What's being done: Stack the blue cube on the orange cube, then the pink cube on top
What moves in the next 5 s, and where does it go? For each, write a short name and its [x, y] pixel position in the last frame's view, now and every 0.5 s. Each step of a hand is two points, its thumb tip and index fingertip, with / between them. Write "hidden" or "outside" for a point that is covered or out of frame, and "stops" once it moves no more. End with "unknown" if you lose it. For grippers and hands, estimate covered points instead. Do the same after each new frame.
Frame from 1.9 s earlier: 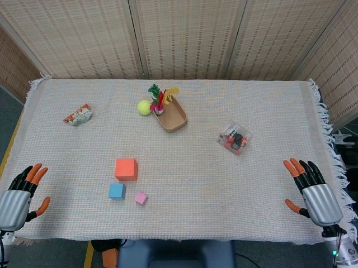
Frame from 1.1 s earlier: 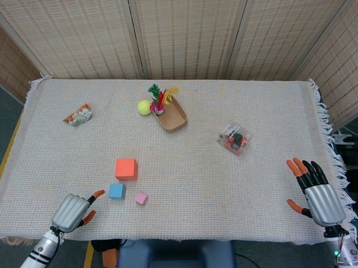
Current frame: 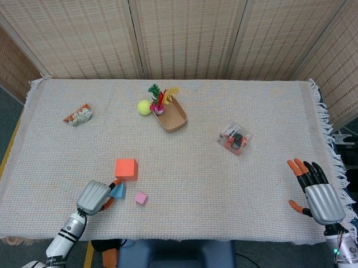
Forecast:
blue cube: [117, 191] [116, 189] [104, 178] [120, 173] [130, 166] [126, 164] stops
left robot hand: [113, 198]/[121, 181] [111, 195]/[117, 179] [99, 187]/[105, 170] [115, 181]/[123, 164] [126, 174]/[133, 157] [123, 172]/[129, 155] [121, 173]/[128, 155] [121, 173]/[128, 156] [121, 174]/[130, 153] [125, 190]/[135, 168] [129, 202]/[140, 183]

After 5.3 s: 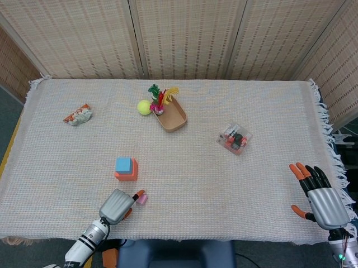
pink cube: [141, 198] [141, 199] [133, 197] [117, 184] [117, 171] [119, 160] [124, 161] stops
left robot hand: [131, 209]/[144, 191] [134, 205]/[144, 191] [128, 201]/[135, 188] [113, 190]/[118, 176] [113, 177]/[118, 163] [116, 166]/[120, 152] [120, 167]/[124, 153] stops

